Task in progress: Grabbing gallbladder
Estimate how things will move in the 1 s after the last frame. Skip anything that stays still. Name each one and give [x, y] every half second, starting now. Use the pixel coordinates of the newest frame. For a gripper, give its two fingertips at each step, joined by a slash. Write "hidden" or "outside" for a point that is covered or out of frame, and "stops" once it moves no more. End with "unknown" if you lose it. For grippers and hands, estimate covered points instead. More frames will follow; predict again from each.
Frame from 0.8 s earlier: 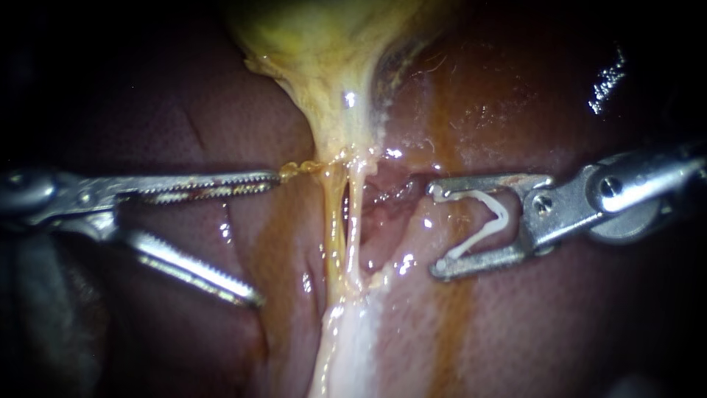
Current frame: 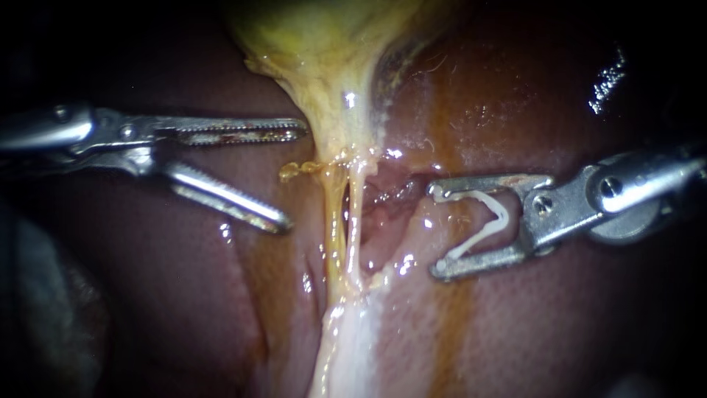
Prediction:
left gripper: [306, 129]/[289, 228] [333, 159]/[328, 181] [308, 139]/[303, 155]

